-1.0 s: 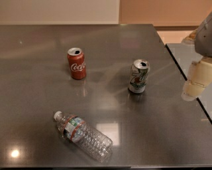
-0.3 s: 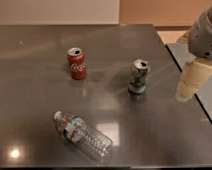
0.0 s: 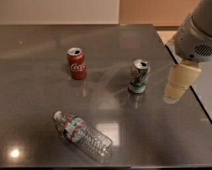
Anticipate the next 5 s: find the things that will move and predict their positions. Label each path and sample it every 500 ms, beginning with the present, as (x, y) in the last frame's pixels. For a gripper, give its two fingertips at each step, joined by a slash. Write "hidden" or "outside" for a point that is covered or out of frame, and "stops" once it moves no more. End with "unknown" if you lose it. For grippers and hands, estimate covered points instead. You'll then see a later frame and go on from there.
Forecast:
clear plastic water bottle: (85, 137) (85, 137) (85, 137) (85, 137) (85, 137) (85, 137) (85, 137) (85, 137) (85, 137) (85, 135) (85, 127)
robot gripper: (169, 102)/(166, 45) (146, 105)/(151, 52) (124, 113)/(132, 61) (104, 123)/(114, 72) (89, 137)/(100, 85) (73, 151)/(87, 98) (65, 157)/(80, 105) (59, 161)/(76, 110) (62, 157)/(74, 115) (66, 147)/(74, 121) (67, 135)/(74, 116)

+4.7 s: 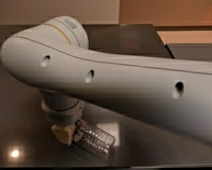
clear plastic water bottle: (85, 135) (84, 122) (82, 110) (79, 97) (77, 91) (76, 89) (78, 87) (82, 87) (85, 89) (87, 91) (88, 93)
robot gripper: (67, 143)/(74, 124) (67, 130)/(74, 112) (65, 117)/(71, 98) (61, 104)/(68, 84) (60, 96)/(65, 76) (60, 93)/(66, 74) (65, 90)/(69, 72) (71, 90)/(75, 72) (75, 92)/(78, 74) (77, 94)/(81, 76) (79, 96)/(82, 78)

